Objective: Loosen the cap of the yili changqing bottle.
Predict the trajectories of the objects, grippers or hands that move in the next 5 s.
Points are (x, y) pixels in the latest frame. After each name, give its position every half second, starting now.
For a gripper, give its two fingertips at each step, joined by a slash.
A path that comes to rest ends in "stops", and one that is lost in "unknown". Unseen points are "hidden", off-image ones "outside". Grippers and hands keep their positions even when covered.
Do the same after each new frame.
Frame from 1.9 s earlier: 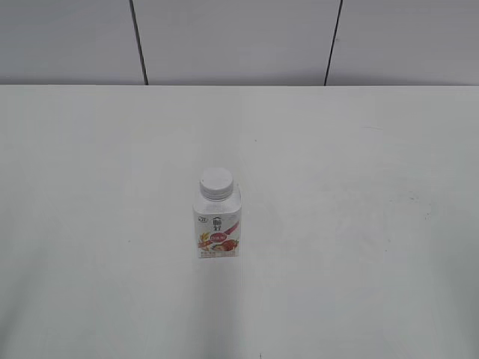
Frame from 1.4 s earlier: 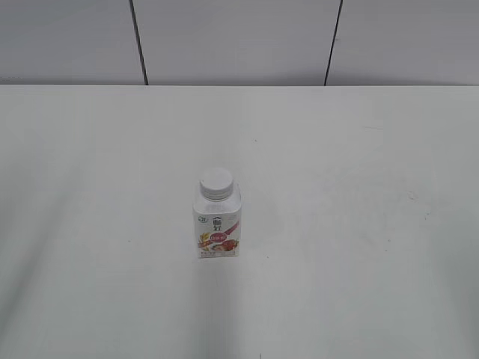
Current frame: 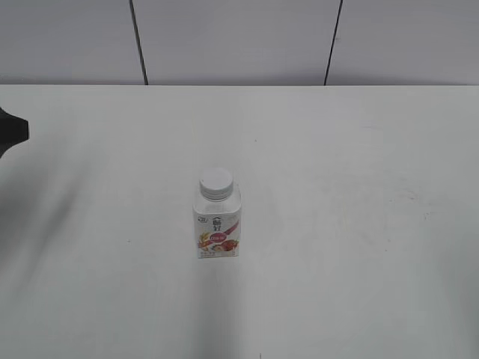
white yogurt bottle: (217, 218) (217, 218) (217, 218) (217, 218) (217, 218) (217, 218) (217, 218) (217, 218) (218, 218) (233, 212) (241, 210)
white bottle cap: (216, 182) (216, 182) (216, 182) (216, 182) (216, 182) (216, 182) (216, 182) (216, 182) (217, 182) (234, 177) (241, 175)
robot's left gripper: outside/(15, 123) outside/(23, 80) (82, 128)/(107, 140) (101, 170)/(115, 193) (126, 192)/(133, 221) (183, 210)/(183, 244) (214, 212)/(213, 246) (231, 215)/(232, 248) (231, 218)/(232, 242) (246, 217)/(247, 240) (255, 210)/(257, 233)

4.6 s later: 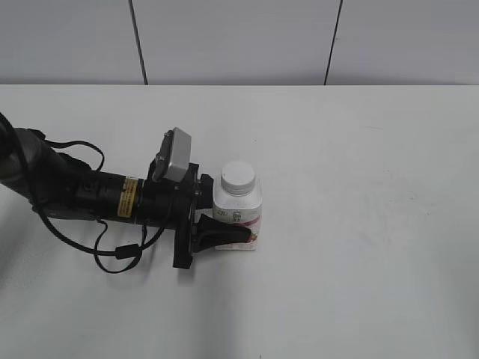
robot's left gripper: (251, 211)/(252, 234) (255, 209)/(257, 232) (255, 209)/(257, 231) (255, 208)/(257, 230) (255, 208)/(257, 229) (255, 206)/(257, 227) stops
robot's right gripper: outside outside outside outside outside outside outside (474, 84)/outside (336, 130)/(370, 137) (249, 142)/(283, 147) (226, 151)/(260, 155)

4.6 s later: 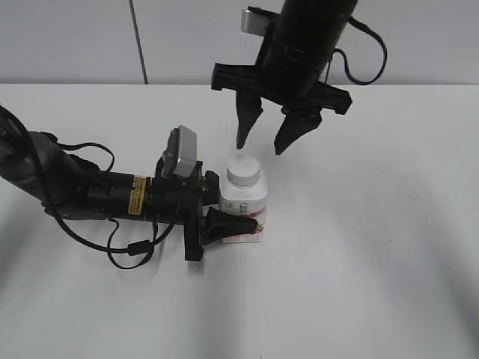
robot's right gripper: (239, 144)/(273, 149) (226, 154)/(260, 159) (224, 156)/(262, 162) (219, 167)/(257, 173) (226, 168)/(257, 172) (228, 173)/(254, 167) (235, 179)/(246, 162) (242, 182)/(241, 160) (245, 182)/(240, 161) (250, 182)/(237, 160) (251, 178)/(238, 157)

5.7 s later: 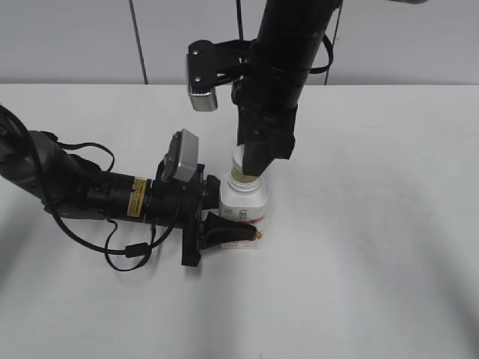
white bottle cap: (250, 158) (253, 144) (285, 122) (356, 128) (411, 175) (423, 195) (421, 199) stops
robot's left gripper: (256, 210)/(257, 232) (256, 211)/(257, 232) (256, 211)/(257, 232) (256, 211)/(257, 232) (256, 211)/(257, 232) (256, 211)/(257, 232) (256, 210)/(257, 232) (257, 204)/(259, 231) (258, 194)/(261, 229) (262, 158)/(263, 196) (256, 63)/(262, 100)
robot's right gripper: (250, 170)/(243, 148) (249, 151)/(249, 129) (264, 131)/(278, 115) (349, 123)/(369, 118) (402, 181)/(425, 182) (409, 193)/(432, 194) (406, 193)/(437, 195) (404, 193)/(436, 196) (402, 185)/(434, 189) (405, 150)/(438, 156) (416, 133)/(449, 140)

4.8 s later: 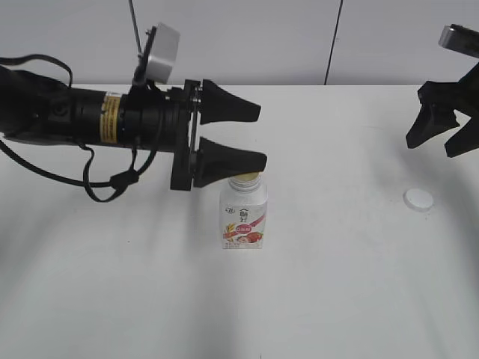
robot's left gripper: (263, 121)/(266, 158) (168, 14)/(196, 46) (44, 51)/(89, 65) outside/(47, 74) outside outside outside stops
robot's right gripper: (410, 143)/(444, 150) (420, 129)/(454, 137) (421, 105)/(454, 114) (430, 102)/(465, 110) outside outside outside outside stops

